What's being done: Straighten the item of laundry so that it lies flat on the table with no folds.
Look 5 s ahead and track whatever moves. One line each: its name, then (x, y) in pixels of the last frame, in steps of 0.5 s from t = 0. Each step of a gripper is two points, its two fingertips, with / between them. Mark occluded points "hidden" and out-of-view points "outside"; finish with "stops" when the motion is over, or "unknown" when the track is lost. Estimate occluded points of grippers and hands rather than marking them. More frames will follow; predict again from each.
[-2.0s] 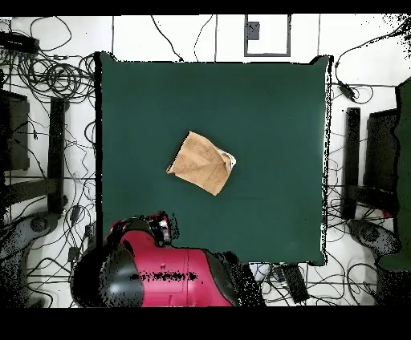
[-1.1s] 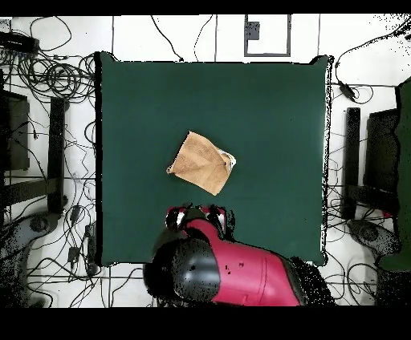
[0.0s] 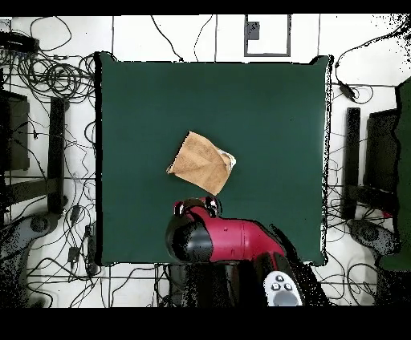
gripper: (193, 199)/(206, 197) (187, 202)/(199, 200) (184, 205)/(196, 202) (180, 203)/(192, 200) (163, 203)/(175, 201) (146, 198)/(158, 195) (167, 189)/(179, 188) (208, 188)/(220, 188) (220, 187)/(232, 187) (219, 185)/(231, 184) (219, 185)/(227, 184)

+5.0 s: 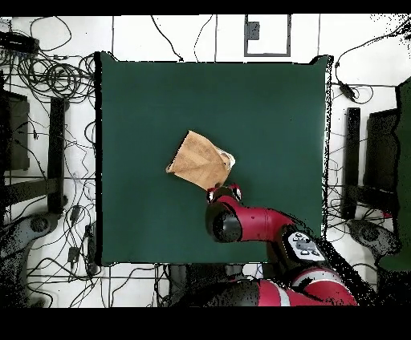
tan towel: (200, 162) (200, 162) (200, 162) (199, 161) (199, 160) (199, 160) (199, 160) (194, 151) (192, 146) (191, 141) (191, 140)
gripper: (219, 185)/(230, 183) (220, 184)/(220, 184) (220, 184)/(220, 184) (218, 183)/(230, 183) (219, 183)/(230, 183) (219, 183)/(230, 183) (218, 183)/(230, 183) (211, 173)/(223, 173) (211, 168)/(222, 168) (211, 163)/(222, 164) (210, 162)/(222, 162)

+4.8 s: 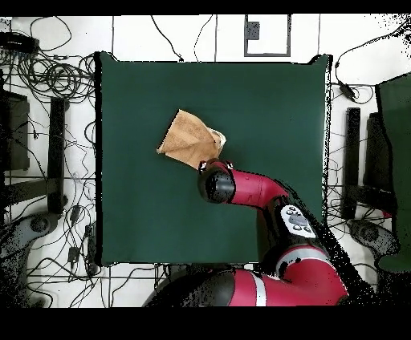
tan towel: (191, 141) (190, 139) (189, 139) (190, 138) (190, 137) (189, 137) (183, 137) (171, 139) (160, 141) (158, 146) (169, 157)
gripper: (211, 163)/(222, 163) (208, 160)/(220, 160) (207, 151)/(219, 152) (210, 140)/(223, 141) (211, 135)/(222, 137) (214, 134)/(214, 134) (211, 134)/(212, 134) (191, 140)/(192, 140) (178, 145)/(178, 145) (176, 146)/(176, 146) (190, 158)/(190, 158)

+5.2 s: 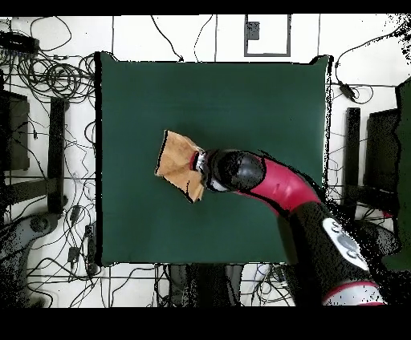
tan towel: (182, 166) (228, 167) (246, 166) (247, 169) (244, 169) (244, 169) (241, 169) (239, 167) (240, 166) (239, 158) (238, 152)
gripper: (201, 162)/(202, 162) (247, 163)/(248, 164) (265, 163)/(265, 163) (261, 157)/(274, 160) (256, 151)/(270, 154) (255, 151)/(269, 154) (251, 151)/(255, 151) (236, 148)/(236, 148) (224, 150)/(224, 150) (220, 153)/(222, 154) (210, 159)/(223, 163)

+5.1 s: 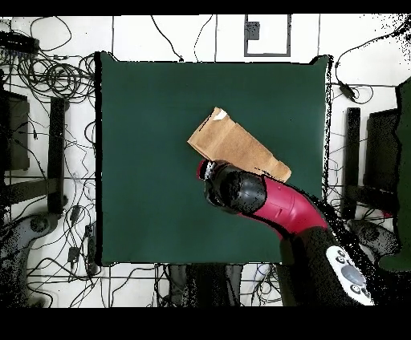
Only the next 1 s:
gripper: (209, 167)/(222, 170) (217, 168)/(230, 172) (229, 145)/(243, 148)

